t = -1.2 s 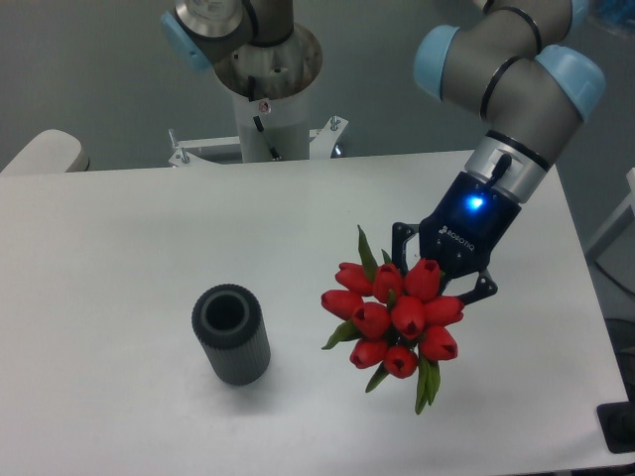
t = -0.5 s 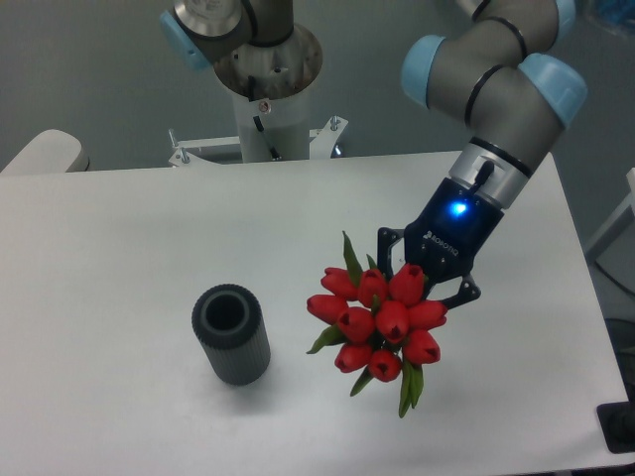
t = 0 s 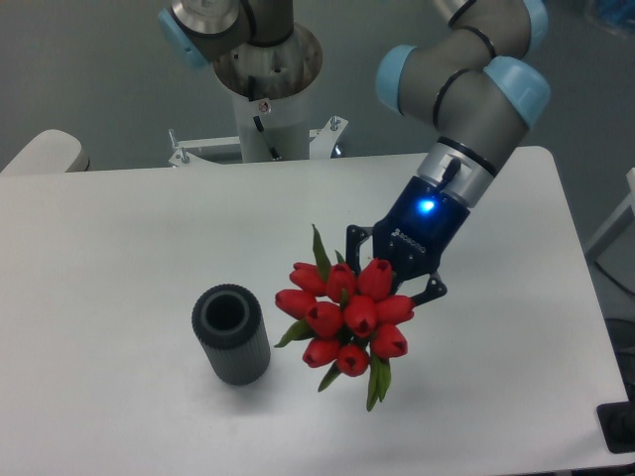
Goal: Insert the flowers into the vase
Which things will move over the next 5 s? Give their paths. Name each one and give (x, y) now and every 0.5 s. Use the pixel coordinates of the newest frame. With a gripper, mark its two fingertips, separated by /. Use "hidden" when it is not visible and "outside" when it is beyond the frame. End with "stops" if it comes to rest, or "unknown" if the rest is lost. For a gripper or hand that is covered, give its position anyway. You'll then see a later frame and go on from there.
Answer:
red tulip bouquet: (345, 317) (318, 289) (291, 260) (249, 233) (202, 206) (196, 207) (195, 221) (209, 246) (220, 272) (218, 288) (215, 304)
gripper: (361, 329)/(347, 319) (334, 324)/(320, 313) (298, 306)/(284, 293) (250, 272)/(238, 256) (203, 256)/(192, 241) (197, 254)/(188, 240) (197, 263)/(188, 250) (211, 285)/(203, 273) (220, 304)/(212, 291) (227, 315)/(216, 298) (255, 331)/(220, 280)

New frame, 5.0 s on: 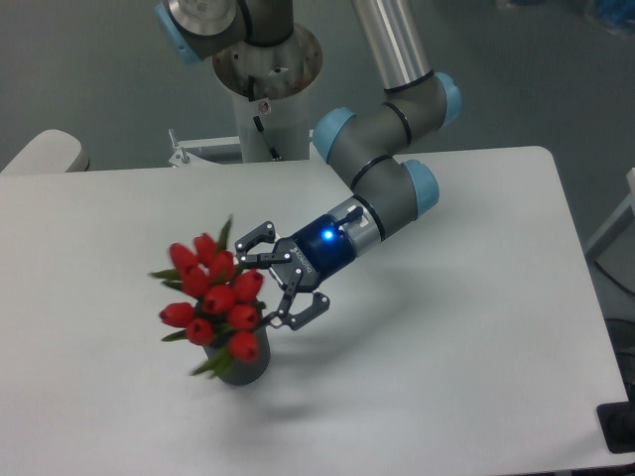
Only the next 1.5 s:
red tulip bouquet: (215, 304) (206, 305) (200, 303) (194, 299)
gripper: (255, 331)/(220, 280) (267, 330)/(230, 279) (326, 302)/(281, 259) (415, 282)/(360, 250)

